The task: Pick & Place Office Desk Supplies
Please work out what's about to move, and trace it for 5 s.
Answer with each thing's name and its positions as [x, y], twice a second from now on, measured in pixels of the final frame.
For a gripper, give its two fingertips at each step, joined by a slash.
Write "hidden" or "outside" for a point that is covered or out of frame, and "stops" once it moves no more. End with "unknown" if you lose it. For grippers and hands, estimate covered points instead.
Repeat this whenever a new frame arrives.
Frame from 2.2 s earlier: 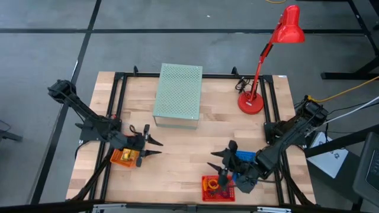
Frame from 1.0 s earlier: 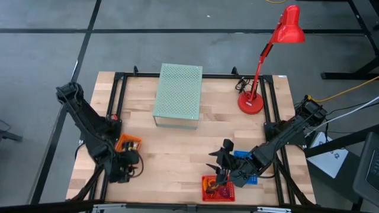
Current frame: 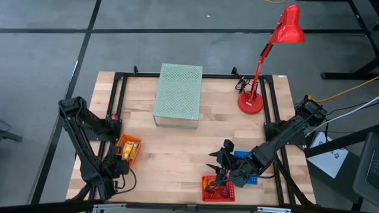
orange basket with glue tubes: [126, 151] [126, 151] [126, 150] [126, 148] [131, 137] [142, 117] [156, 103] [168, 97] [175, 99] [179, 93] [179, 92]
robot's left gripper: [122, 161]/[121, 167] [121, 160]/[120, 166] [122, 162]/[121, 166] [122, 165]/[122, 165] [125, 151]/[125, 151] [140, 132]/[140, 132] [152, 119]/[152, 119] [161, 109]/[161, 109] [165, 111]/[165, 111] [168, 102]/[167, 102] [168, 100]/[168, 100]

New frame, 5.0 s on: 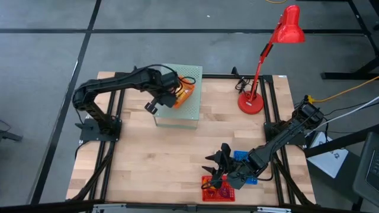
robot's left gripper: [168, 100]/[168, 100] [167, 102]/[166, 102] [167, 97]/[165, 101] [174, 91]/[171, 97] [182, 85]/[182, 93] [181, 87]/[183, 94] [186, 79]/[190, 86] [183, 81]/[188, 87] [183, 86]/[189, 92] [184, 90]/[190, 96] [184, 90]/[188, 95]
robot's right gripper: [202, 166]/[205, 158] [202, 167]/[206, 158] [203, 168]/[206, 159] [203, 168]/[206, 159] [202, 168]/[205, 159] [199, 169]/[201, 159] [201, 175]/[201, 165] [205, 181]/[203, 171] stops

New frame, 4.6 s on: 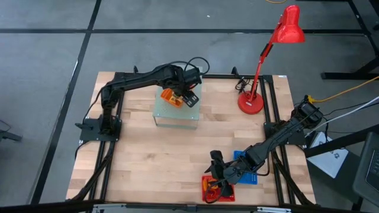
orange basket with glue tubes: [177, 92] [177, 92] [176, 92] [177, 89] [179, 85] [179, 80] [178, 75] [180, 73] [180, 70] stops
robot's left gripper: [184, 90]/[189, 96] [184, 91]/[188, 95] [183, 92]/[187, 97] [185, 96]/[185, 96] [182, 94]/[182, 94] [176, 83]/[176, 83] [179, 82]/[179, 82] [178, 79]/[178, 79] [180, 76]/[180, 76] stops

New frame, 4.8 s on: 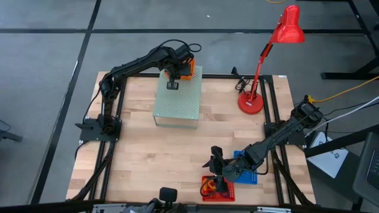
robot's left gripper: [179, 75]/[179, 75] [179, 75]/[179, 75] [181, 73]/[181, 76] [183, 70]/[182, 74] [195, 86]/[195, 91] [203, 132]/[203, 138] [185, 173]/[186, 179] [175, 173]/[177, 179] [180, 172]/[182, 178] stops
robot's right gripper: [203, 177]/[203, 167] [203, 177]/[203, 167] [203, 177]/[203, 167] [203, 177]/[203, 167] [204, 179]/[203, 169] [218, 187]/[216, 177] [226, 188]/[224, 178] [226, 210]/[223, 200] [220, 204]/[218, 194] [220, 203]/[219, 197] [218, 198]/[217, 192]

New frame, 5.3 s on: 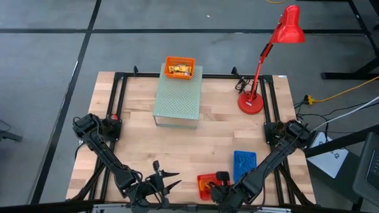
red basket with rubber bands: [214, 186] [209, 166] [204, 147] [191, 116] [181, 90] [179, 86] stops
robot's left gripper: [180, 174]/[182, 180] [180, 174]/[181, 180] [180, 174]/[181, 180] [180, 175]/[182, 181] [182, 174]/[184, 180] [185, 169]/[188, 175] [190, 167]/[192, 172] stops
robot's right gripper: [215, 197]/[215, 197] [215, 185]/[215, 185] [204, 160]/[204, 159] [191, 115]/[191, 115] [179, 102]/[179, 101] [178, 93]/[178, 93] [177, 96]/[177, 95] [177, 95]/[177, 95] [176, 97]/[176, 93] [172, 94]/[172, 88] [178, 102]/[178, 95]

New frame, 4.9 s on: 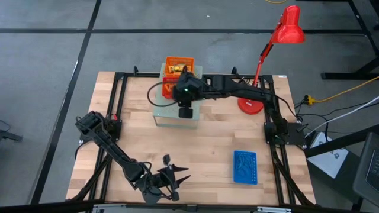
blue basket with paper clips: [245, 167] [245, 167] [245, 167] [245, 167] [245, 167] [245, 167] [245, 167] [245, 166] [239, 160] [220, 146] [202, 126]
robot's left gripper: [189, 168]/[191, 174] [194, 174]/[195, 181] [194, 186]/[193, 193] [188, 199]/[185, 205] [184, 204]/[181, 210] [183, 205]/[180, 211] [182, 204]/[179, 210] [182, 204]/[179, 210] [182, 204]/[179, 210] [182, 205]/[180, 211] [184, 203]/[182, 209]
robot's right gripper: [174, 99]/[174, 93] [201, 111]/[203, 104] [221, 147]/[225, 141] [240, 161]/[245, 158] [246, 167]/[252, 165] [235, 170]/[241, 168] [230, 167]/[236, 165] [230, 166]/[235, 164] [231, 165]/[232, 165] [212, 155]/[212, 155] [197, 136]/[197, 136]

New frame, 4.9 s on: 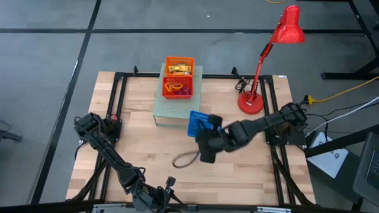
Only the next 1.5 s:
blue basket with paper clips: [203, 127] [197, 122] [190, 117] [186, 114]
robot's left gripper: [183, 204]/[181, 211] [187, 194]/[186, 201] [194, 177]/[194, 184] [198, 168]/[199, 174]
robot's right gripper: [201, 137]/[201, 137] [186, 128]/[186, 127] [185, 126]/[185, 125] [183, 120]/[183, 119]

